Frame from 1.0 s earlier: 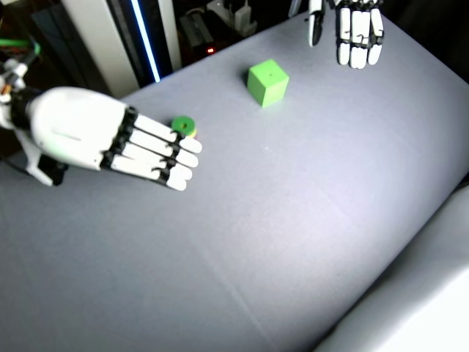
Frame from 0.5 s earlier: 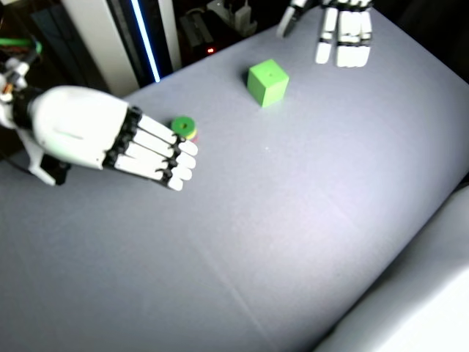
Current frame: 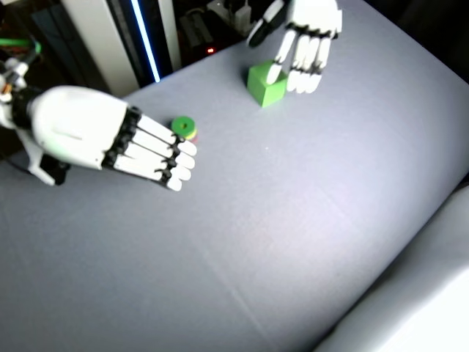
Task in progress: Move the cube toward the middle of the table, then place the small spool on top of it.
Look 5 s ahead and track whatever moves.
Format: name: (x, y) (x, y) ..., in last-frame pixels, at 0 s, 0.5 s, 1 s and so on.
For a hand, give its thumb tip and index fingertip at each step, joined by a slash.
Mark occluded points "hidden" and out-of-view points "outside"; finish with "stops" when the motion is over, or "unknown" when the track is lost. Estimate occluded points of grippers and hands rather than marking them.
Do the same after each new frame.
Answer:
light green cube: (267, 83) (267, 83) (284, 92) (284, 128) (280, 136) stops
left robot hand: (151, 132)/(195, 151) (151, 132)/(196, 150) (151, 132)/(196, 150) (155, 133)/(199, 150) (164, 130)/(210, 144) (166, 129)/(213, 143) (164, 128)/(211, 142) (168, 116)/(208, 117) (177, 116)/(209, 113) (179, 122)/(207, 124) (180, 123)/(202, 127)
right robot hand: (251, 45)/(270, 81) (254, 67)/(264, 100) (278, 78)/(281, 111) (278, 112)/(281, 150) (273, 121)/(279, 159) (270, 124)/(279, 165) (271, 112)/(287, 148) (287, 71)/(318, 95) (299, 46)/(340, 61) stops

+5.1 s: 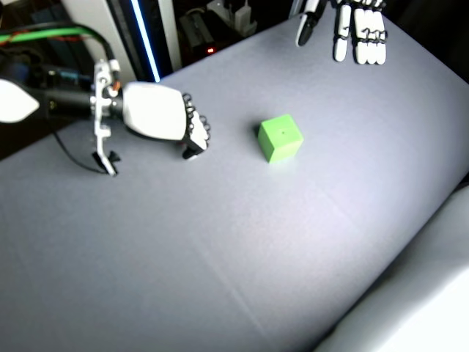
left robot hand: (180, 123)/(201, 128) (180, 123)/(201, 129) (193, 122)/(214, 127) (223, 120)/(246, 124) (254, 117)/(278, 120) (277, 117)/(299, 121) (280, 117)/(302, 120) (283, 115)/(314, 116) (287, 111)/(328, 107) (240, 95)/(295, 87) (204, 84)/(268, 74)
right robot hand: (300, 45)/(339, 60) (300, 45)/(340, 60) (300, 45)/(340, 60) (300, 46)/(339, 61) (300, 46)/(339, 62) (301, 47)/(339, 62) (302, 48)/(341, 62) (301, 48)/(341, 63) (300, 49)/(341, 63) (307, 33)/(344, 34) (313, 21)/(346, 12)

